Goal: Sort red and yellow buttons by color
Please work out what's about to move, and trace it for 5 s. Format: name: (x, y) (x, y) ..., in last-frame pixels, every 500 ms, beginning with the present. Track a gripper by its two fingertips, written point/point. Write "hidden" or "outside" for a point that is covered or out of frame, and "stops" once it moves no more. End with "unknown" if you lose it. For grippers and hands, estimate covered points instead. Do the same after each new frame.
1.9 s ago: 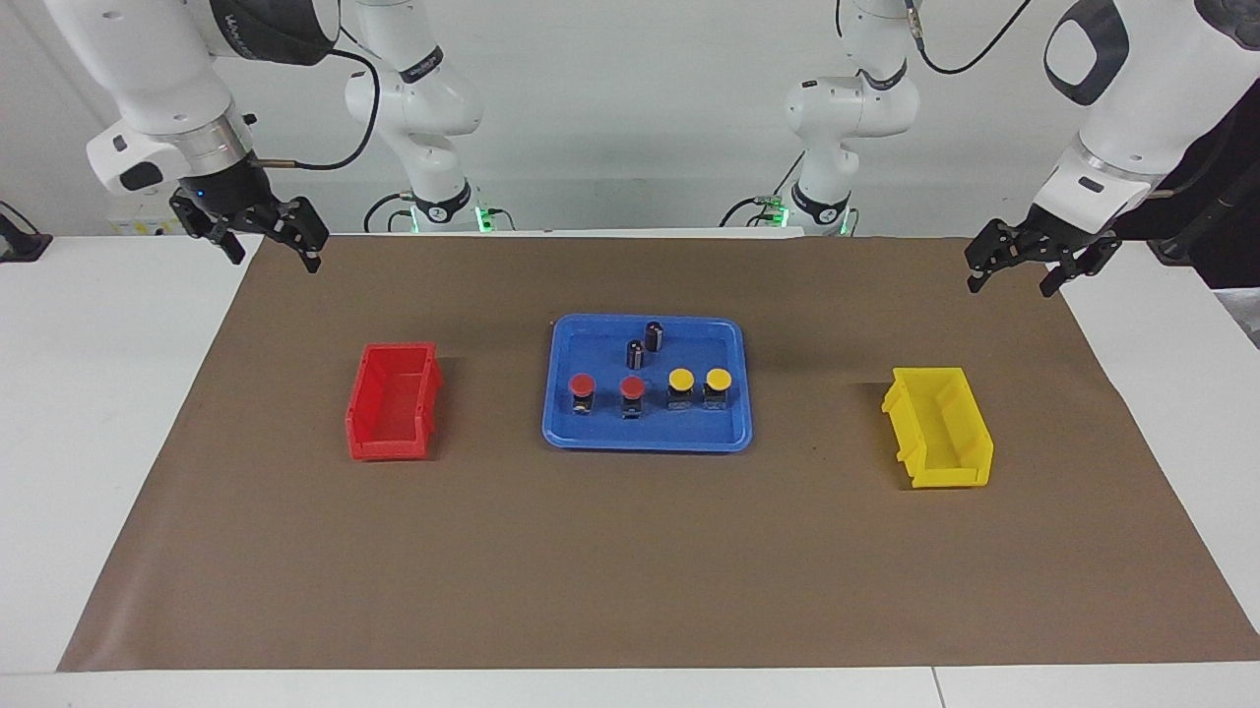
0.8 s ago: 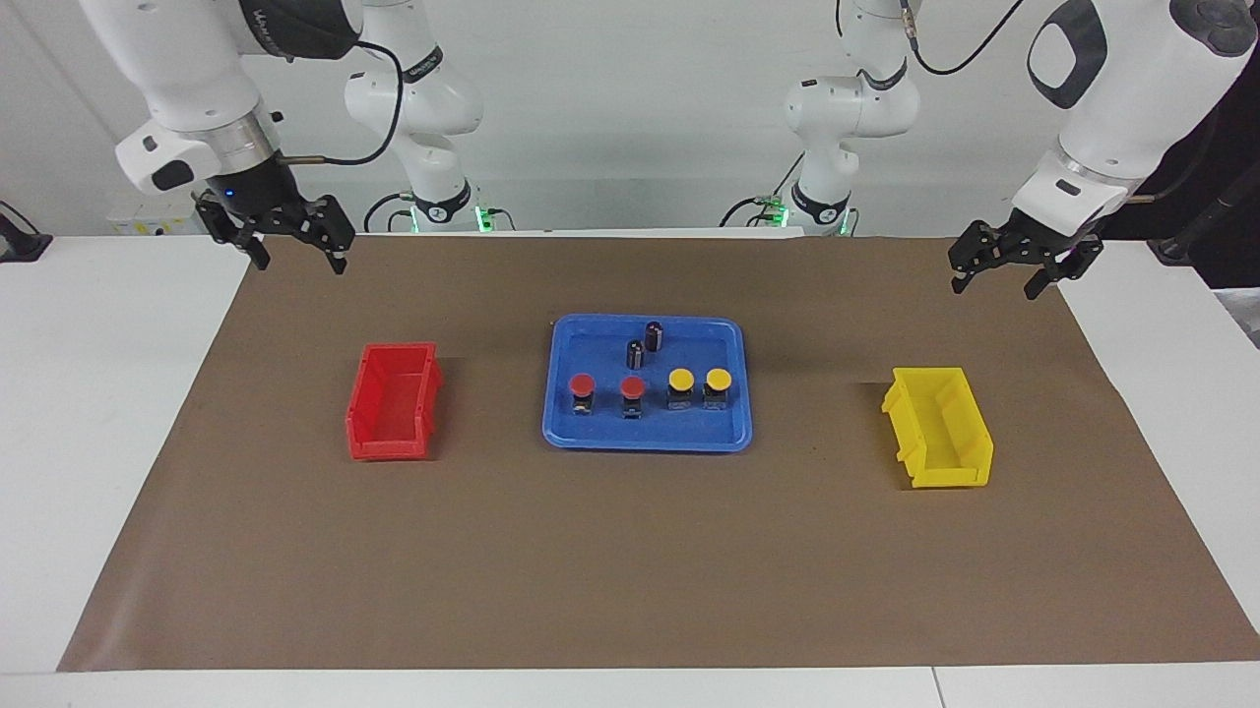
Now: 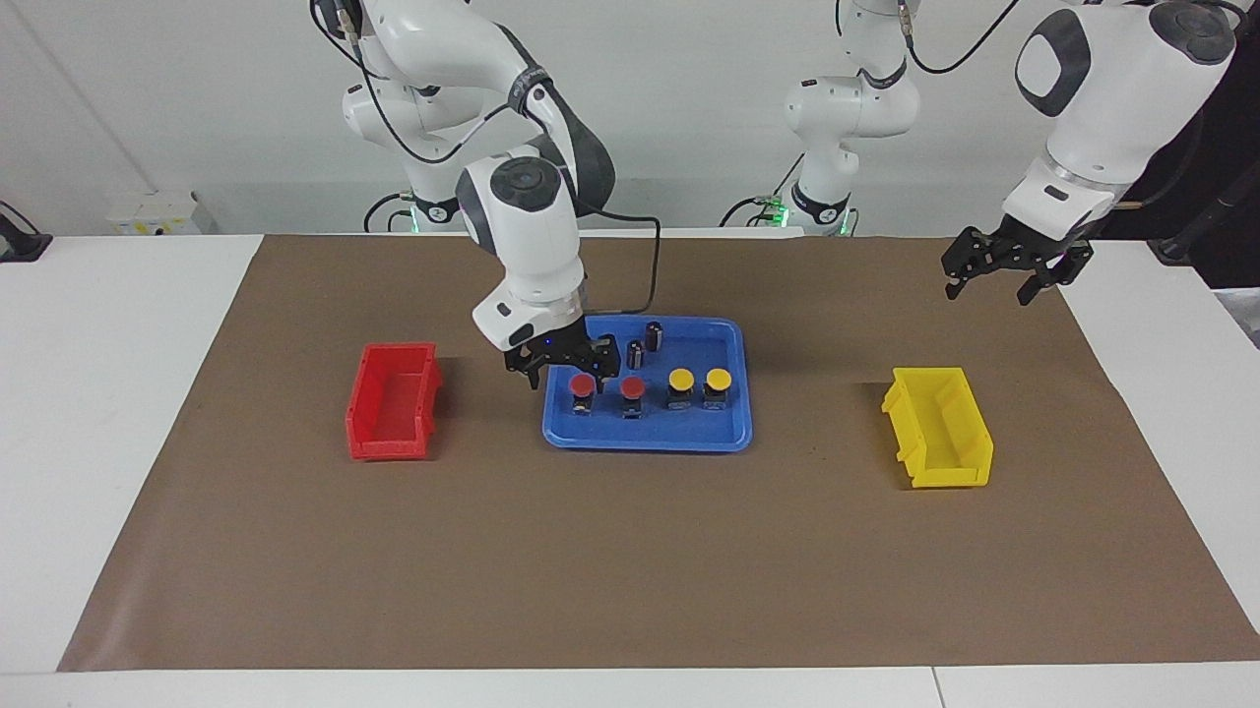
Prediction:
red push button: (581, 395) (581, 395) (581, 395) (575, 391) (376, 358) (368, 372) (386, 376) (396, 378) stops
yellow push button: (717, 389) (717, 389) (717, 389) (717, 389) (717, 389) (717, 389) (717, 389) (727, 388) (813, 373) (904, 385) (945, 403)
robot's left gripper: (956, 295)/(1023, 299) (959, 299)/(1027, 304) (897, 317)/(962, 319) (810, 349)/(871, 349) (727, 387)/(783, 384) (704, 386)/(757, 383) (704, 386)/(743, 384) (703, 386)/(726, 385) (767, 361)/(793, 360) (929, 380)/(956, 381) (940, 401)/(965, 402)
robot's right gripper: (536, 386)/(596, 390) (548, 393)/(602, 396) (556, 391)/(602, 393) (562, 392)/(586, 393) (348, 348)/(377, 351) (350, 368)/(376, 368) (371, 375)/(396, 375) (382, 378)/(406, 377) (379, 379)/(409, 377) (357, 368)/(400, 366) (522, 370)/(573, 369)

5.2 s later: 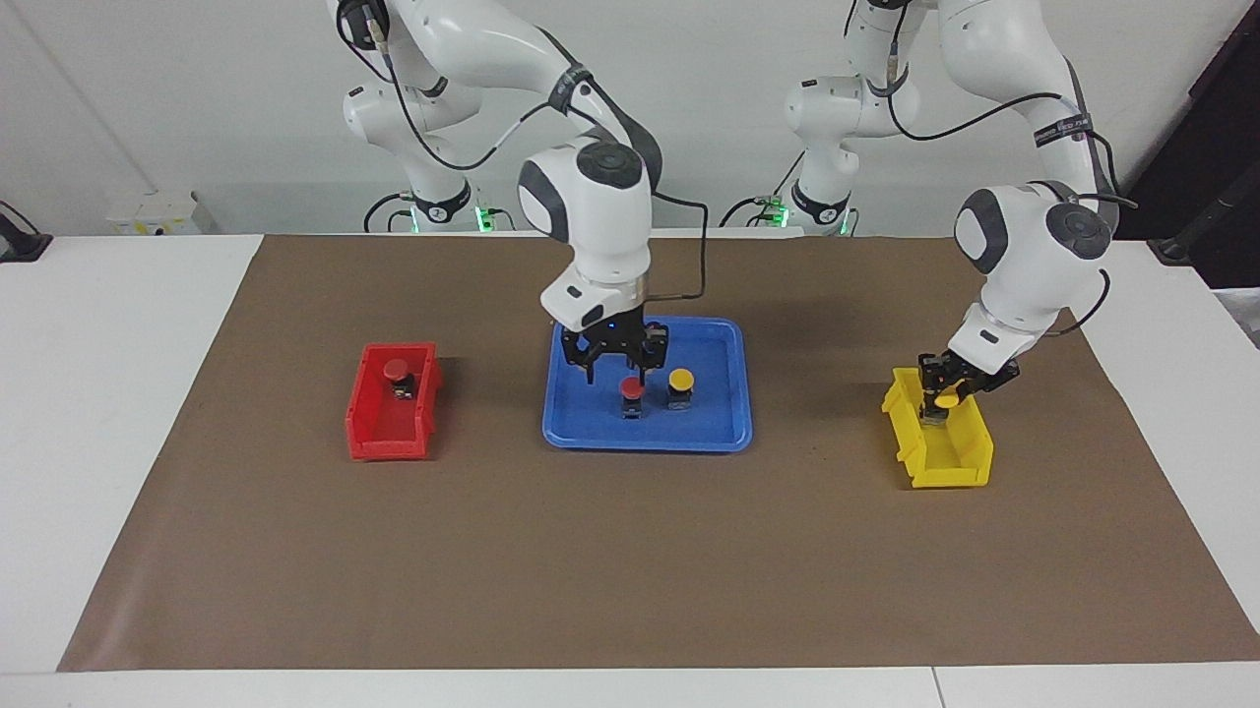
red push button: (632, 397) (632, 397) (632, 397) (632, 397) (607, 401) (446, 380) (386, 389) (382, 401) (386, 405) (394, 413) (394, 413)
yellow push button: (679, 389) (679, 389) (679, 389) (679, 389) (679, 389) (679, 389) (679, 388) (679, 385) (789, 377) (961, 422) (963, 444)
robot's left gripper: (931, 401)/(956, 402) (919, 400)/(942, 401) (917, 399)/(958, 400) (918, 372)/(980, 378) (757, 362)/(816, 358) (674, 368)/(727, 363) (659, 392)/(708, 386) (670, 392)/(690, 389) (804, 382)/(827, 379) (954, 424)/(978, 422) (958, 444)/(982, 443)
robot's right gripper: (594, 382)/(641, 385) (617, 402)/(661, 404) (611, 400)/(653, 404) (612, 399)/(646, 402) (599, 405)/(621, 407) (411, 377)/(437, 376) (364, 399)/(389, 397) (367, 402)/(391, 400) (374, 408)/(397, 406) (379, 417)/(404, 414) (362, 413)/(407, 409)

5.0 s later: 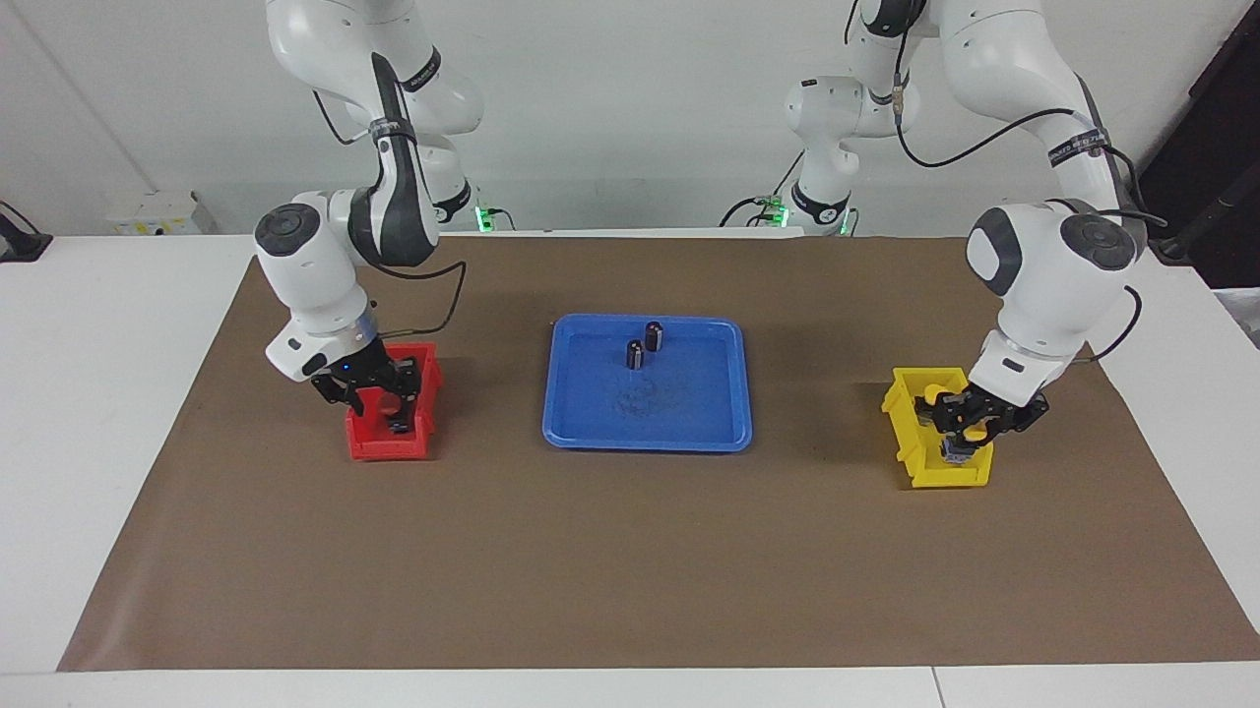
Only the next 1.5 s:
robot's right gripper: (361, 413)/(407, 409) (318, 369)/(382, 364) (258, 278)/(330, 277) (248, 276)/(319, 275)

